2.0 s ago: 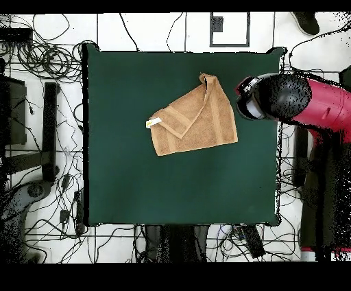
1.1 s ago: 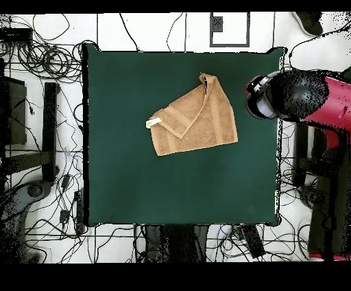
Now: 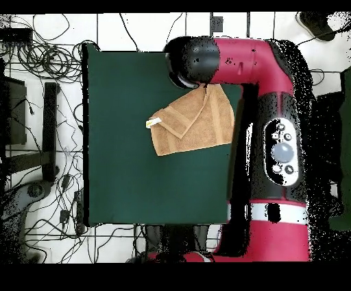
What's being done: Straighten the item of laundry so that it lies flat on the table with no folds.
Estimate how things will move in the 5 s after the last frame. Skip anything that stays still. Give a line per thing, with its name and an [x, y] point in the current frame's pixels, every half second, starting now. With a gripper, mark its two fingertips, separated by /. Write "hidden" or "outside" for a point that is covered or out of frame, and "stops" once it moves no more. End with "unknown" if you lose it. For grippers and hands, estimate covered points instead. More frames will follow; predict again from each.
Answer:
robot gripper: [182, 76]/[190, 82] [178, 77]/[187, 82] [188, 86]/[197, 91] [192, 89]/[201, 94] [180, 88]/[190, 93] [184, 92]/[193, 97] [186, 96]/[195, 101] [188, 96]/[197, 101] [191, 93]/[200, 98] stops

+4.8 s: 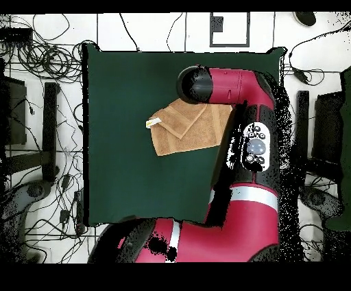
robot gripper: [190, 91]/[199, 96] [189, 93]/[198, 98] [188, 96]/[198, 100] [187, 99]/[196, 103] [186, 101]/[195, 105] [182, 104]/[191, 108] [171, 107]/[181, 112] [169, 111]/[179, 115] [168, 115]/[177, 120] [165, 119]/[175, 123] [168, 121]/[177, 125]

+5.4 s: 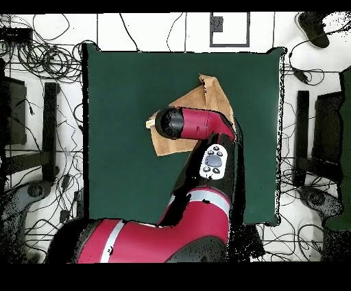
robot gripper: [172, 122]/[181, 126] [172, 122]/[181, 127] [172, 121]/[181, 125] [171, 120]/[180, 124] [169, 120]/[176, 123] [169, 118]/[172, 120] [169, 117]/[171, 118] [168, 110]/[170, 111] [163, 96]/[165, 97] [159, 88]/[162, 89] [158, 89]/[164, 92]

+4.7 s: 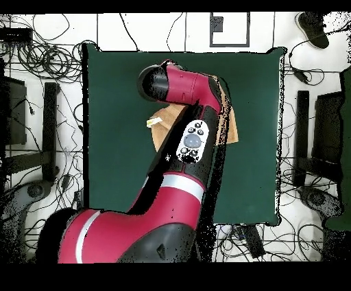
robot gripper: [159, 87]/[162, 88] [157, 90]/[166, 94] [150, 96]/[160, 100] [154, 104]/[163, 109] [161, 115]/[171, 121] [166, 120]/[175, 126] [170, 120]/[178, 126] [172, 120]/[181, 126] stops

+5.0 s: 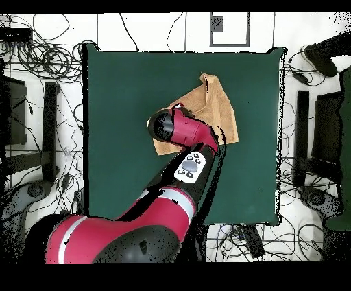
tan towel: [195, 120] [195, 119] [196, 115] [197, 111] [197, 110] [196, 108] [195, 104] [194, 100] [192, 98] [191, 97] [187, 97]
robot gripper: [174, 119]/[181, 125] [175, 120]/[178, 122] [176, 116]/[178, 118] [177, 111]/[178, 113] [172, 107]/[174, 108] [167, 101]/[170, 102] [167, 90]/[169, 91] [170, 83]/[173, 84] [170, 77]/[172, 78] [161, 73]/[163, 74] [144, 70]/[146, 71]

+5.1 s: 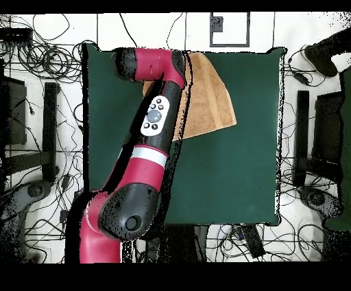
robot gripper: [141, 70]/[143, 71] [135, 69]/[137, 70] [129, 69]/[139, 71] [110, 66]/[121, 69] [125, 69]/[136, 72] [142, 80]/[154, 83] [153, 93]/[163, 97] [156, 98]/[166, 102] [161, 99]/[170, 103] [172, 105]/[181, 110] [175, 108]/[184, 113]

